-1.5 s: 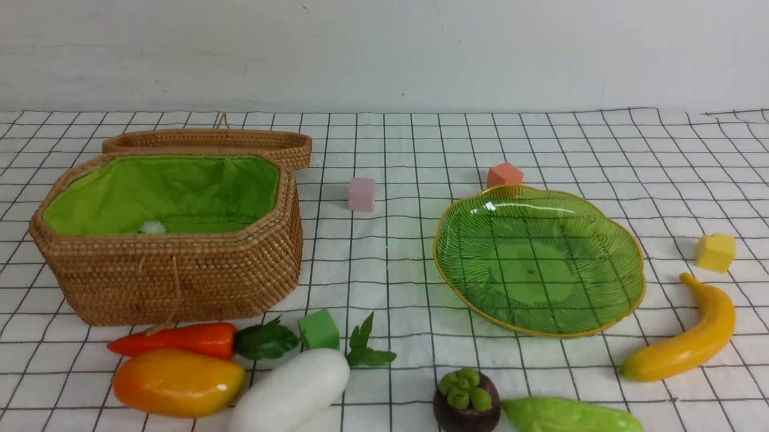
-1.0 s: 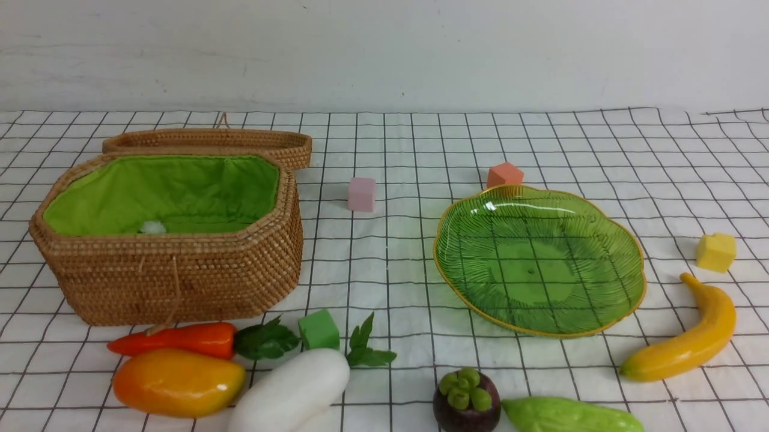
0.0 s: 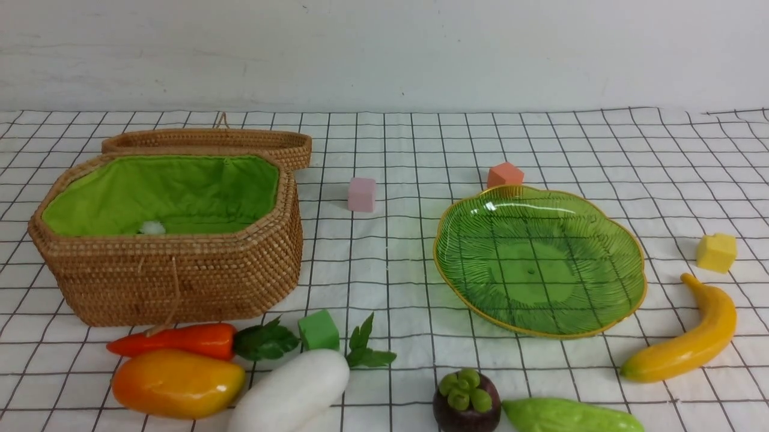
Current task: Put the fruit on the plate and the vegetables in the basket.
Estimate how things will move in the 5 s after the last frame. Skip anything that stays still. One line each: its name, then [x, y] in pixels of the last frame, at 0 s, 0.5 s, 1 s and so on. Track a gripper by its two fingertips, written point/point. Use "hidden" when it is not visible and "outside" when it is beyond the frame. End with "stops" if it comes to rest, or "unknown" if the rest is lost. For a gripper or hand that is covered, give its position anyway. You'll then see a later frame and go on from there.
orange mango: [179, 383] [179, 383] [179, 383] [180, 381] [185, 384] [196, 375] [281, 314] [464, 218] [503, 240] [503, 254] [500, 258]
robot's left gripper: outside outside outside [90, 388]/[129, 354] [133, 406]/[185, 353] [130, 395]/[180, 346] [255, 293]/[304, 248] [452, 167]/[500, 141] [471, 205]/[530, 193] [309, 93]/[373, 100] [259, 351]/[312, 368]

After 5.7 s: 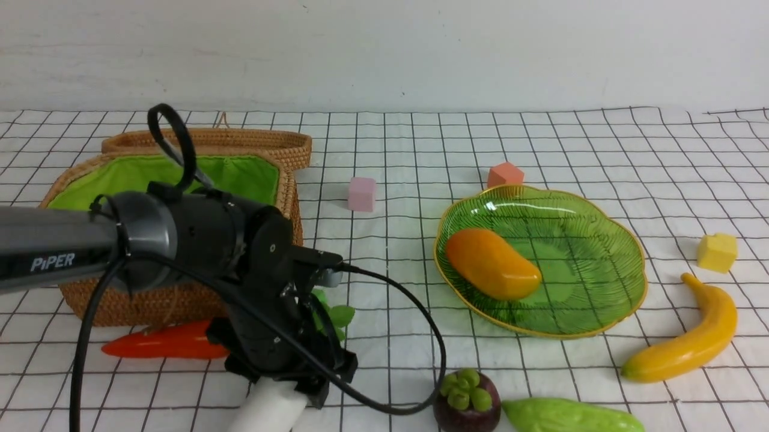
orange mango: [493, 264] [500, 259] [507, 255] [512, 251] [506, 254] stops
carrot with leaves: [199, 340] [199, 340] [199, 340] [199, 340] [199, 340] [200, 335] [200, 330] [199, 330] [189, 347] [168, 328] [175, 235]
robot's left gripper: [280, 387]/[322, 401] [148, 122]/[205, 115] [109, 142]/[174, 135] [18, 151]/[98, 155] [171, 348]/[182, 382] [207, 310]/[211, 344] [209, 301]/[213, 337] [208, 309]/[221, 362] [212, 346]/[221, 381] [198, 300]/[208, 332] [200, 134]/[220, 165]

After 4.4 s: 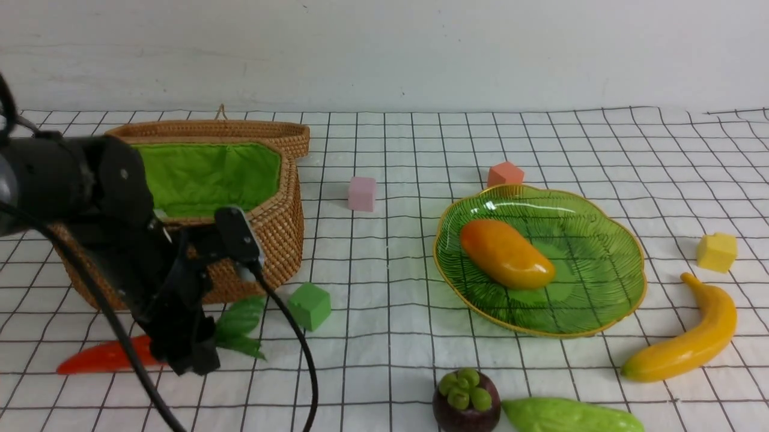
carrot with leaves: [167, 347] [174, 254] [182, 201] [192, 208] [199, 214] stops
robot's left gripper: [204, 337]/[212, 367] [185, 117]/[208, 151] [201, 166]/[229, 206] [46, 176]/[103, 189] outside outside outside outside stops

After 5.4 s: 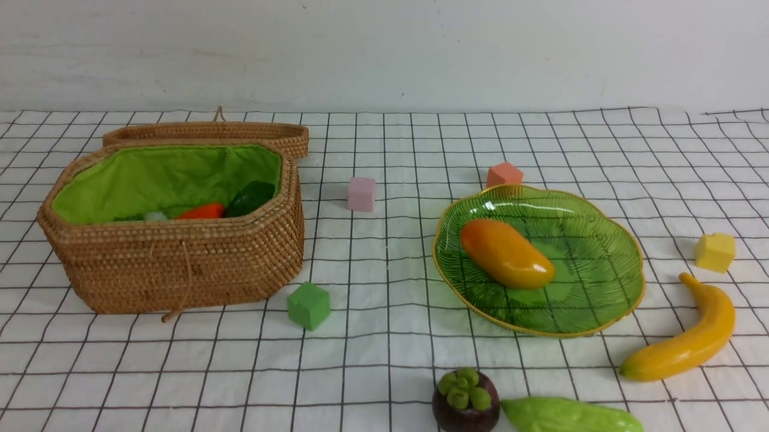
yellow banana: [694, 338] [694, 338] [694, 338] [701, 255] [596, 243] [569, 244] [561, 248] stops
light green gourd: [573, 419] [573, 419] [573, 419] [573, 419] [573, 419] [573, 419] [573, 419] [556, 347] [317, 122] [183, 141] [182, 175]
robot's right gripper: outside [732, 262]/[763, 275] [679, 327]/[728, 359] [707, 187]/[738, 200] [569, 211]/[595, 207] [589, 183]/[637, 167] outside/[588, 382] [550, 388]/[557, 348] [221, 83]/[245, 56] [160, 151]/[192, 128] [256, 97]/[285, 61]

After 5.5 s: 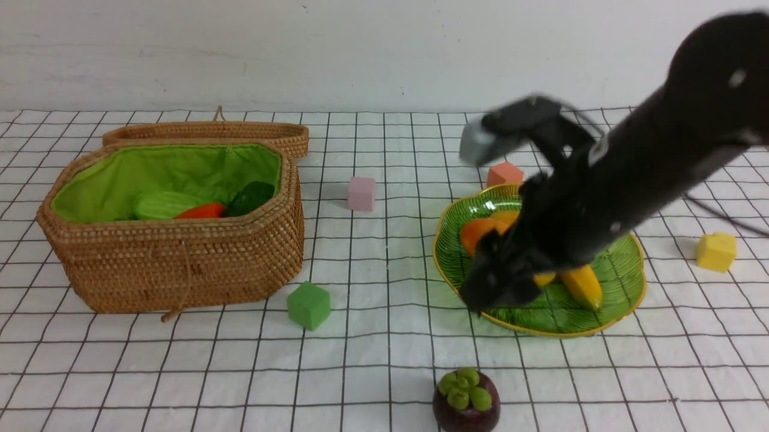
purple mangosteen: [466, 402] [494, 314] [522, 226] [570, 209] [582, 227] stops
robot's right gripper: [466, 292]/[505, 261] [444, 423]/[482, 389] [453, 315]/[492, 290] [565, 195]/[609, 203] [563, 186]/[615, 197] [703, 123]/[738, 129] [768, 153]/[768, 153] outside outside outside outside

